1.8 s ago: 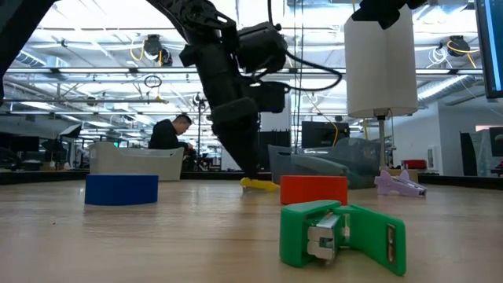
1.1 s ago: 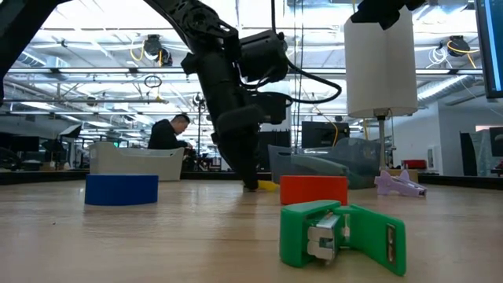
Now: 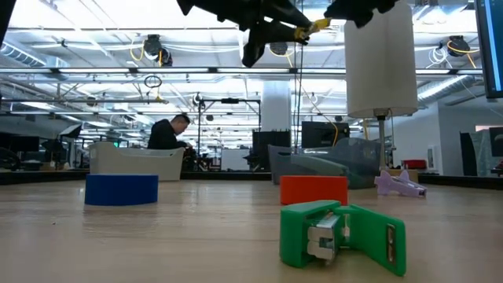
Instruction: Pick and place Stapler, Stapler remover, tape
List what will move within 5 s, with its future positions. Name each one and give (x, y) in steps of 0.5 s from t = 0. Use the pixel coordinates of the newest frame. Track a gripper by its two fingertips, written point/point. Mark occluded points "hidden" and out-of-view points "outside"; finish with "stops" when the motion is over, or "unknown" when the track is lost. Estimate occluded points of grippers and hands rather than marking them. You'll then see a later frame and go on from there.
yellow staple remover: (313, 28) (319, 19) (318, 24) (320, 9) (316, 7) (312, 7) (307, 8) (306, 7) stops
robot's left gripper: (306, 34)/(309, 25) (311, 25)/(314, 15) (312, 24)/(315, 15) (314, 12)/(316, 1) (309, 10)/outside (308, 7)/outside (307, 15)/(309, 1) (307, 12)/outside (306, 4)/outside outside (307, 7)/outside
robot's right gripper: (328, 11)/(325, 16) (322, 23)/(322, 23) (318, 36)/(318, 36) (341, 6)/(341, 6) (343, 2)/(334, 5) (331, 6)/(315, 9) (321, 3)/(305, 5) (314, 2)/(303, 2) (312, 1)/outside outside (308, 5)/(304, 4)

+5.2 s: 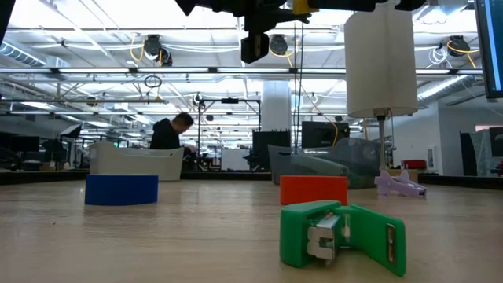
yellow staple remover: (303, 5) (310, 55) (316, 104) (314, 130) (304, 139) (295, 148) (292, 161) (292, 175) stops
robot's left gripper: (307, 10)/outside (308, 23)/outside (265, 85)/(278, 54) (254, 98)/(272, 78) (255, 97)/(273, 78) (256, 96)/(273, 76) (256, 96)/(273, 76) (256, 93)/(273, 72) (223, 84)/(240, 51) outside outside
robot's right gripper: (308, 7)/(304, 7) (312, 29)/(308, 28) (315, 90)/(313, 88) (317, 141)/(315, 138) (296, 136)/(296, 133) (291, 150)/(291, 147) (291, 151)/(290, 146) (292, 107)/(292, 102) (341, 57)/(338, 57) (358, 32)/(353, 36) (358, 33)/(352, 37)

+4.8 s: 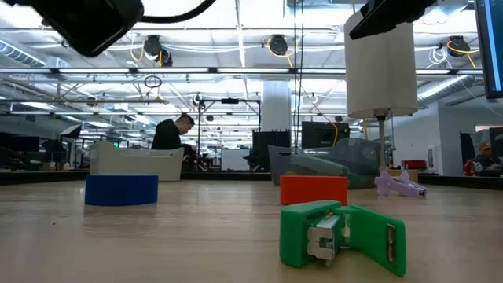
blue stapler: hidden hidden hidden hidden (209, 68) (294, 9) (303, 8) (313, 6) (318, 6) (314, 11) (307, 35)
robot's left gripper: outside outside outside outside (208, 80)/(225, 61) (298, 23)/(308, 6) (320, 12)/outside (323, 9)/outside (323, 10)/outside (321, 14)/outside (308, 33)/outside
robot's right gripper: (358, 33)/(352, 37) (358, 33)/(352, 37) (357, 32)/(351, 36) (357, 32)/(351, 36) outside/(358, 2) outside outside/(298, 17) outside/(299, 17) outside/(306, 7) outside/(304, 10) (292, 39)/(290, 45)

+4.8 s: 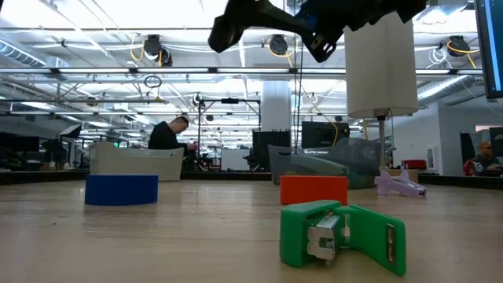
blue stapler: (309, 15) (304, 66) (299, 116) hidden hidden hidden hidden hidden hidden hidden hidden
green stapler: (341, 235) (341, 235) (341, 235) (341, 235) (341, 235) (341, 235) (341, 235) (351, 236) (372, 237) (369, 236) (345, 230)
robot's left gripper: (312, 28)/outside (265, 79)/(300, 30) (259, 86)/(294, 46) (259, 86)/(294, 47) (259, 85)/(294, 45) (252, 68)/(286, 11) (268, 56)/outside (272, 147)/(404, 53) (241, 255)/(389, 194) (231, 253)/(310, 229) (249, 249)/(293, 235)
robot's right gripper: (301, 12)/(296, 21) (293, 86)/(294, 86) (288, 121)/(290, 121) (291, 133)/(294, 132) (287, 123)/(291, 122) (326, 37)/(321, 49) outside/(352, 14) (374, 2)/(360, 18) stops

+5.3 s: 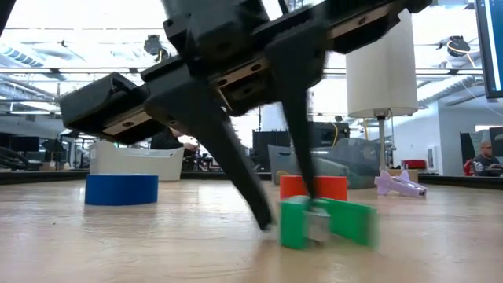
green stapler: (326, 222) (230, 211) (230, 211) (230, 211) (230, 211) (230, 211) (219, 215) (233, 208) (343, 18) (343, 7) (345, 6)
robot's left gripper: (244, 220)/(281, 209) (220, 165)/(252, 154) (216, 165)/(248, 155) (211, 166)/(267, 147) (208, 200)/(293, 175) (176, 233)/(264, 218) (174, 236)/(221, 228) (229, 206)/(252, 199) (336, 16)/(348, 2) (337, 10)/outside (340, 12)/outside
robot's right gripper: (375, 5)/(361, 20) (375, 6)/(361, 20) (375, 6)/(361, 20) (375, 6)/(361, 20) outside/(357, 13) outside/(356, 14) (367, 2)/(354, 16) (368, 1)/(355, 16) outside outside/(337, 4) outside/(327, 19)

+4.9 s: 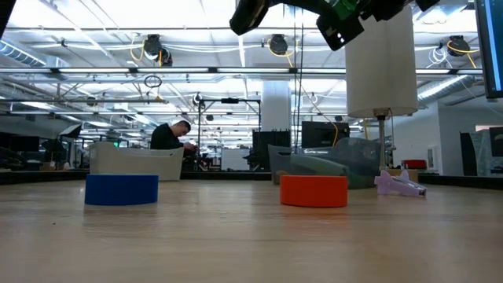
green stapler: (345, 6) (344, 7) (344, 8) (330, 28) (307, 80) (297, 134) hidden hidden hidden hidden hidden
robot's left gripper: (340, 12)/outside (339, 13)/outside (340, 11)/outside (324, 31)/outside (230, 82)/(261, 62) (214, 96)/(238, 86) (214, 96)/(237, 86) (215, 93)/(237, 81) (227, 75)/(253, 56) (235, 63)/(264, 41) (246, 57)/(276, 31)
robot's right gripper: outside/(326, 20) outside/(334, 13) (344, 3)/(338, 10) (338, 15)/(333, 21) (306, 80)/(306, 81) (292, 129)/(294, 128) (295, 146)/(298, 144) (290, 122)/(294, 124) (364, 56)/(360, 68) outside outside

